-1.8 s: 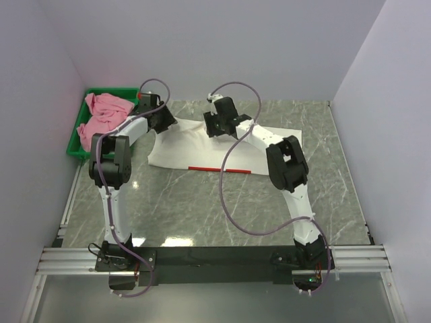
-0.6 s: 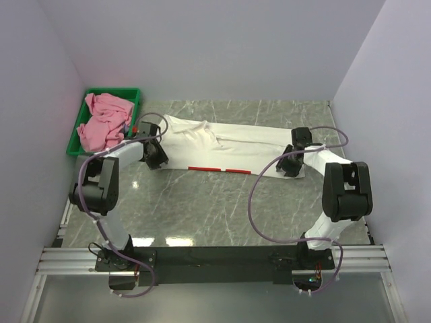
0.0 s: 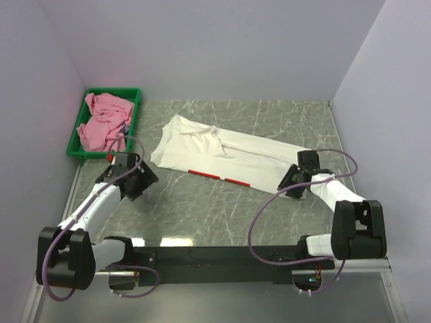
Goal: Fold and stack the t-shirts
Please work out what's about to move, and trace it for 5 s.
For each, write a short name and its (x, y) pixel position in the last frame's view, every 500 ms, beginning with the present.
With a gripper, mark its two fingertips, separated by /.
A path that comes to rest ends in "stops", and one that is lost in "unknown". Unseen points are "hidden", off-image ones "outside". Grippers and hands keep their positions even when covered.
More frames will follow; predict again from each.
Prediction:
white t-shirt with red print: (226, 157) (226, 157) (225, 161) (223, 171) (222, 179) stops
robot's left gripper: (142, 192)/(157, 179) (162, 154)/(173, 148) (162, 161)/(167, 158) (152, 187)/(154, 184) (142, 185)/(156, 171) (155, 166)/(167, 156) (157, 166)/(170, 158) (159, 166)/(171, 157) (161, 165)/(170, 159) (156, 162)/(168, 154) (162, 159)/(173, 152)
robot's right gripper: (279, 189)/(286, 194) (280, 181)/(288, 186) (277, 185)/(285, 190) (276, 188)/(284, 193) (263, 176)/(272, 179) (213, 154)/(220, 154) (195, 152)/(202, 151) (195, 152)/(196, 152) stops

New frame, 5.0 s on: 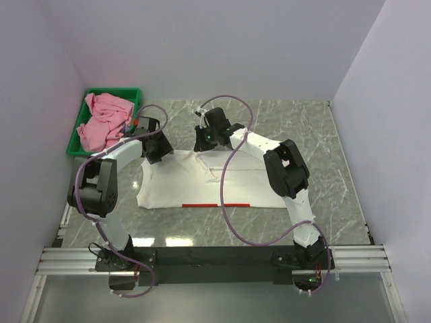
robot's left gripper: (162, 159)/(173, 152) (167, 159)/(169, 158) (164, 159)/(164, 159) (168, 152)/(168, 152) (167, 153)/(167, 153) (166, 164)/(167, 163) (164, 173)/(165, 173) (151, 173)/(165, 163) (155, 178)/(170, 167) (165, 176)/(177, 168) (160, 180)/(170, 171)
robot's right gripper: (194, 151)/(194, 151) (195, 150)/(195, 150) (197, 153)/(197, 153) (202, 145)/(202, 145) (202, 149)/(202, 149) (202, 153)/(202, 153) (202, 166)/(203, 164) (203, 169)/(208, 165) (196, 162)/(199, 161) (196, 165)/(199, 165) (197, 166)/(200, 166)

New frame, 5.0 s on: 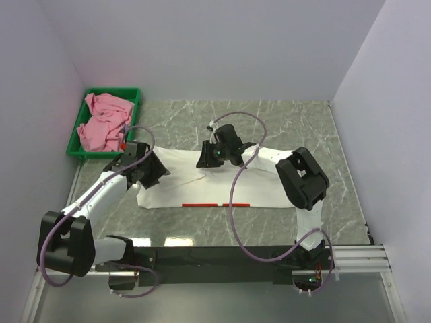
white t-shirt with red print: (222, 179) (222, 179) (220, 178) (220, 178) (220, 178) (220, 182) (216, 183) (207, 172) stops
robot's left gripper: (159, 181)/(169, 173) (165, 171)/(172, 165) (162, 171)/(168, 166) (165, 167)/(183, 155) (169, 176)/(185, 165) (177, 154)/(195, 146) (193, 131)/(210, 125) (195, 120)/(208, 112) (174, 114)/(191, 102) (168, 216)/(187, 206) (174, 234)/(191, 229)
robot's right gripper: (197, 166)/(200, 166) (193, 160)/(196, 160) (206, 161)/(208, 162) (227, 154)/(233, 155) (242, 190)/(250, 189) (230, 205)/(237, 202) (194, 205)/(200, 203) (205, 186)/(214, 184) (236, 193)/(248, 193) (246, 210)/(257, 210) (246, 219)/(255, 219)

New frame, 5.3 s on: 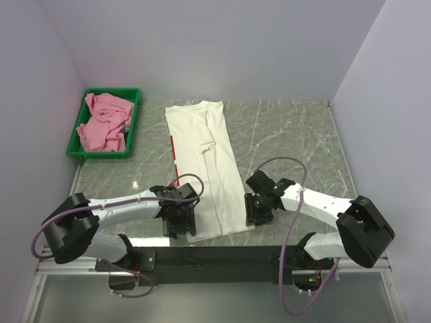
white t-shirt with red print: (207, 172) (207, 172) (207, 172) (204, 160) (202, 151) (201, 147) stops
robot's left gripper: (177, 238)/(193, 235) (181, 239)/(188, 238) (188, 239)/(188, 239) (181, 207)/(181, 207) (173, 173)/(173, 173) (174, 161)/(174, 161) (173, 162)/(173, 162) (170, 162)/(175, 160) (166, 164)/(180, 157) (178, 172)/(185, 170) (184, 163)/(189, 161)
robot's right gripper: (247, 224)/(256, 224) (249, 227)/(255, 227) (253, 227)/(253, 227) (241, 193)/(241, 193) (231, 165)/(231, 165) (232, 157)/(232, 157) (229, 155)/(229, 155) (228, 152)/(228, 152) (224, 153)/(229, 153) (213, 156)/(216, 156) (225, 142)/(230, 144)

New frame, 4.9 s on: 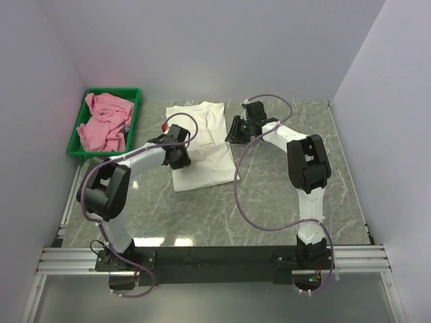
white t-shirt with red print: (201, 147) (201, 147) (201, 147) (201, 147) (203, 151) (207, 157) stops
robot's left gripper: (183, 167)/(188, 165) (178, 145)/(193, 139) (164, 186)/(182, 177) (172, 190)/(184, 182) (178, 192)/(178, 192) (166, 204)/(179, 196) (185, 185)/(188, 183) (189, 201)/(189, 201) (186, 198)/(193, 194) (188, 165)/(189, 164) (186, 169)/(186, 169)
robot's right gripper: (225, 141)/(229, 142) (228, 156)/(237, 158) (234, 175)/(242, 178) (232, 175)/(239, 179) (239, 182)/(239, 182) (247, 188)/(251, 190) (209, 168)/(213, 169) (205, 169)/(208, 170) (217, 154)/(220, 155) (222, 153)/(225, 155) (231, 156)/(233, 157)

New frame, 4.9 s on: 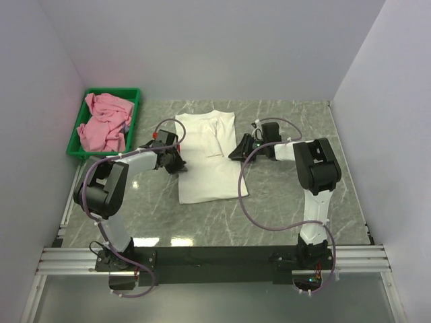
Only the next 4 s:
robot's left gripper: (186, 169)/(186, 169) (181, 164)/(189, 160) (185, 196)/(190, 193) (180, 189)/(184, 185) (185, 168)/(186, 167) (175, 157)/(181, 153) (175, 190)/(194, 182) (177, 206)/(191, 202) (182, 203)/(193, 200)
robot's right gripper: (230, 157)/(232, 158) (237, 155)/(239, 157) (227, 190)/(230, 192) (236, 193)/(238, 195) (236, 193)/(238, 195) (237, 192)/(240, 194) (245, 182)/(254, 185) (246, 193)/(255, 195) (244, 193)/(253, 194)

